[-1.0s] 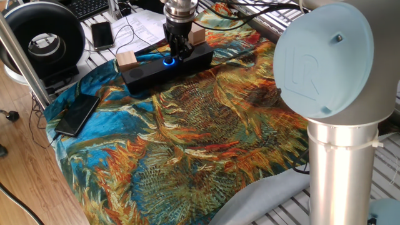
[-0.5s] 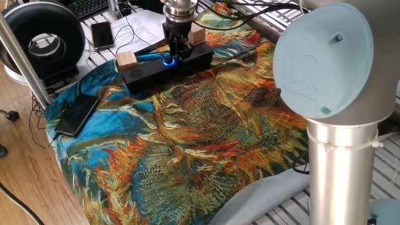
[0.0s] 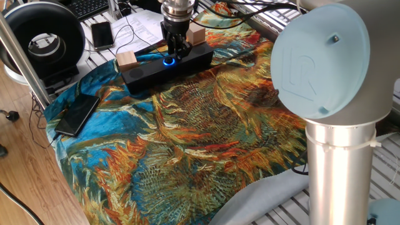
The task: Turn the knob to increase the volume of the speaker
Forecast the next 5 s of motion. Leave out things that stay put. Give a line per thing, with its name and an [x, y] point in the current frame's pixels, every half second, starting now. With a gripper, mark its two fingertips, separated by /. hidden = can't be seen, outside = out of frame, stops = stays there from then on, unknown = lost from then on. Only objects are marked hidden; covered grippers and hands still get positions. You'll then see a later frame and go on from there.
gripper: [178, 62]/[171, 54] [176, 62]/[169, 54] [174, 63]/[167, 54] [172, 63]/[166, 55] [171, 63]/[166, 57] stops

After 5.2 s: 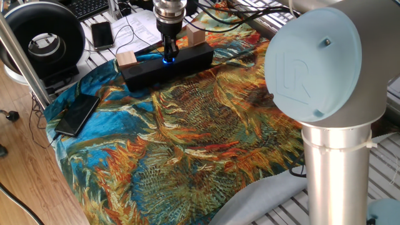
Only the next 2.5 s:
gripper: [169, 61]/[168, 57] [168, 60]/[167, 56] [170, 60]/[169, 53] [171, 57]/[171, 57] [174, 54]/[174, 53] [177, 52]/[177, 52]

